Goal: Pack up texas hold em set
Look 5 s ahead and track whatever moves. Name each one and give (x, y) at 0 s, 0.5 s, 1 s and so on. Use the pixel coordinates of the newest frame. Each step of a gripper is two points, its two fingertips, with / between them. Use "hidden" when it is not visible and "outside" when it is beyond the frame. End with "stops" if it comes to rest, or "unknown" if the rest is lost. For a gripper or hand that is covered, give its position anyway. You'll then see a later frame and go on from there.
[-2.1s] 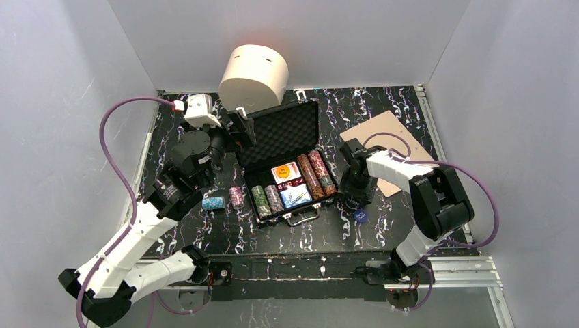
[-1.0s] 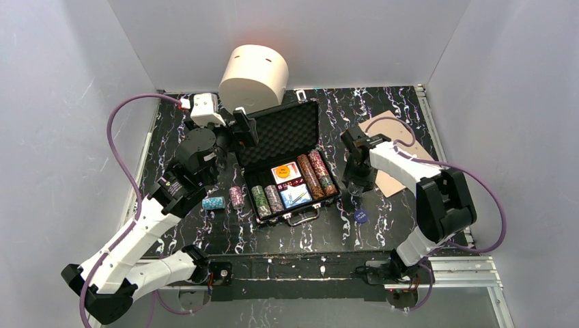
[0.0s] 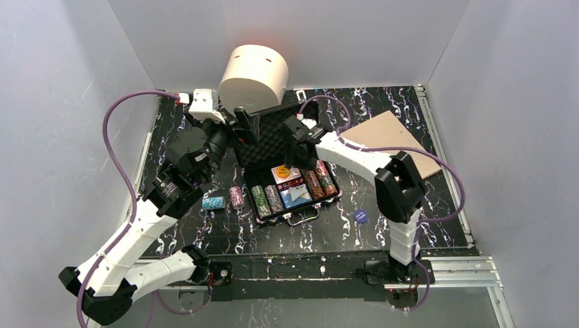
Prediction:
blue blind button: (360, 216) (360, 216) (360, 216) (360, 216) (360, 216) (360, 216) (360, 216) (360, 216) (361, 212) (342, 201) (307, 189)
robot's right gripper: (291, 167)/(306, 168) (281, 166)/(295, 167) (275, 166)/(294, 167) (298, 162)/(320, 167) (351, 185)/(375, 200) (350, 219)/(373, 231) (353, 211)/(372, 220) (353, 211)/(369, 218) (356, 211)/(370, 217) (350, 192)/(364, 199) (301, 179)/(314, 182)

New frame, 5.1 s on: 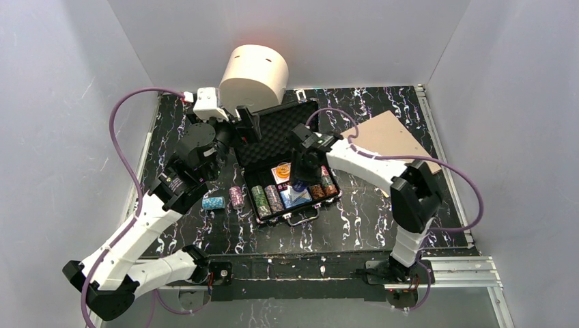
purple chip stack: (236, 197) (236, 197) (236, 197) (236, 197) (236, 197) (236, 197) (236, 197) hidden (271, 171) (269, 174) (268, 177)
robot's left gripper: (227, 118)/(256, 114) (228, 114)/(258, 111) (227, 114)/(257, 111) (210, 108)/(241, 104) (194, 105)/(226, 99) (196, 106)/(229, 100) (197, 105)/(230, 101) (197, 105)/(230, 101) (193, 108)/(226, 102) (204, 113)/(235, 107) (218, 112)/(248, 107)
robot's right gripper: (293, 182)/(307, 184) (288, 185)/(303, 186) (285, 187)/(304, 188) (255, 172)/(273, 171) (225, 192)/(243, 186) (226, 198)/(239, 192) (226, 201)/(237, 196) (226, 187)/(238, 182) (259, 160)/(272, 158) (261, 169)/(273, 168) (261, 170)/(272, 167)

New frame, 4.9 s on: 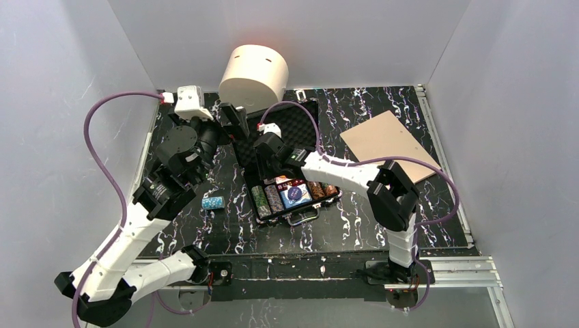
teal chip stack: (214, 203) (214, 203) (214, 203) (214, 203) (214, 203) (214, 203) (214, 203) hidden hidden (229, 173) hidden
robot's left gripper: (213, 113)/(243, 108) (224, 110)/(255, 107) (228, 109)/(258, 107) (228, 109)/(258, 107) (223, 101)/(255, 99) (206, 81)/(241, 79) (207, 81)/(241, 80) (210, 82)/(244, 80) (214, 82)/(248, 81) (211, 81)/(245, 80) (209, 81)/(244, 79)
robot's right gripper: (261, 171)/(273, 168) (263, 172)/(274, 169) (260, 178)/(271, 175) (257, 178)/(273, 174) (249, 170)/(265, 165) (206, 191)/(219, 177) (205, 210)/(214, 191) (211, 210)/(215, 197) (216, 203)/(222, 193) (224, 184)/(233, 176) (244, 162)/(256, 159)

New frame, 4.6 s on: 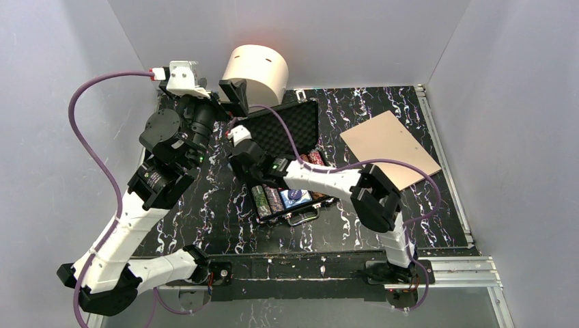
robot's left gripper: (209, 80)/(244, 79) (210, 81)/(244, 80) (210, 81)/(244, 80) (210, 81)/(244, 80) (210, 81)/(244, 81) (211, 83)/(245, 82) (212, 83)/(246, 83) (213, 88)/(247, 87) (210, 89)/(244, 88) (212, 89)/(246, 88) (253, 101)/(283, 103)
robot's right gripper: (234, 172)/(245, 166) (248, 165)/(259, 162) (248, 168)/(259, 165) (248, 174)/(259, 171) (246, 174)/(257, 172) (248, 176)/(260, 175) (249, 179)/(260, 176) (248, 182)/(259, 179) (246, 181)/(260, 178) (252, 163)/(265, 161) (316, 148)/(331, 154)

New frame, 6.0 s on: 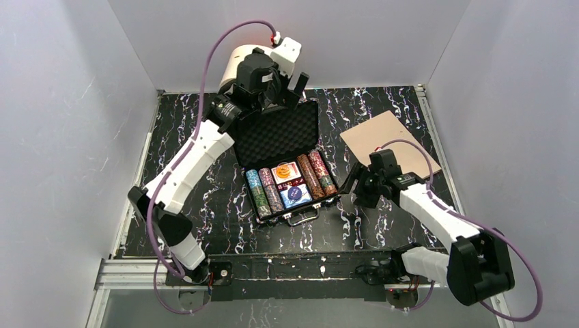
black poker case: (286, 163) (286, 163) (286, 163) (288, 172) (290, 179) (291, 182) stops
robot's left gripper: (268, 76)/(297, 89) (270, 106)/(294, 119) (270, 110)/(283, 116) (280, 133)/(288, 138) (294, 172)/(301, 176) (301, 186)/(314, 195) (303, 189)/(311, 194) (303, 196)/(307, 200) (306, 195)/(309, 198) (306, 195)/(310, 198) (291, 185)/(306, 192)
robot's right gripper: (338, 191)/(354, 202) (329, 197)/(344, 206) (329, 186)/(344, 195) (338, 176)/(354, 185) (343, 174)/(359, 184) (348, 179)/(363, 191) (336, 189)/(343, 194) (334, 201)/(335, 202) (332, 203)/(332, 203) (339, 202)/(339, 202) (328, 192)/(341, 198)

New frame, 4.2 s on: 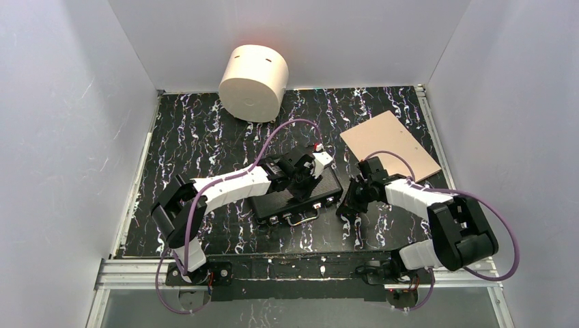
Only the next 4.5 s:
robot's left gripper: (306, 195)/(310, 198) (305, 193)/(310, 197) (267, 179)/(289, 182) (238, 202)/(263, 195) (255, 206)/(260, 205) stops
robot's right gripper: (338, 211)/(338, 211) (337, 195)/(340, 197) (318, 186)/(331, 193) (287, 199)/(297, 206) (276, 217)/(283, 221) (277, 220)/(278, 221) (277, 220)/(278, 221) (276, 222)/(279, 222) (275, 214)/(285, 213) (276, 213)/(285, 213)

